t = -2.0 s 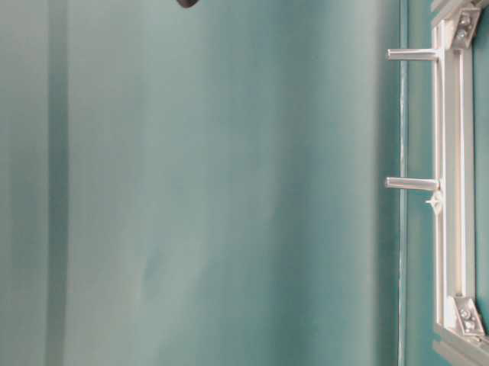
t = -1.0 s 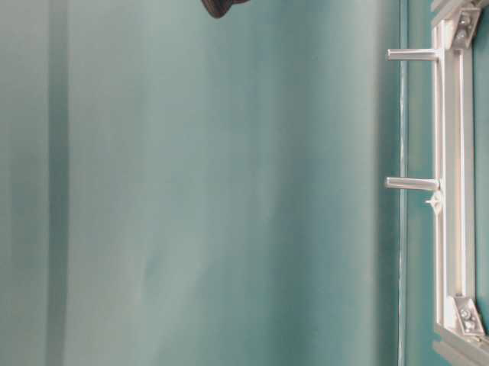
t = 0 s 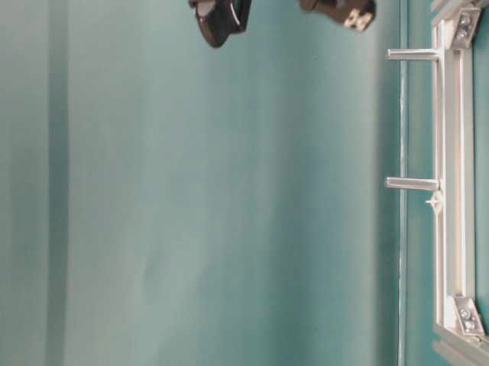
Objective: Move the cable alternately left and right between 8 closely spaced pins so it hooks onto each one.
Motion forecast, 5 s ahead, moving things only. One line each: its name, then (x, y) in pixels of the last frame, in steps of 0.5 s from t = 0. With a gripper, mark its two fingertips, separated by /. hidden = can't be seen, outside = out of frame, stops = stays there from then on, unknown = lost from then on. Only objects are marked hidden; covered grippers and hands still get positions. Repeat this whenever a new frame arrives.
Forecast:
right gripper: outside (487, 20)/(486, 29) (487, 78)/(487, 89) (487, 104)/(487, 114) outside outside outside outside outside outside outside

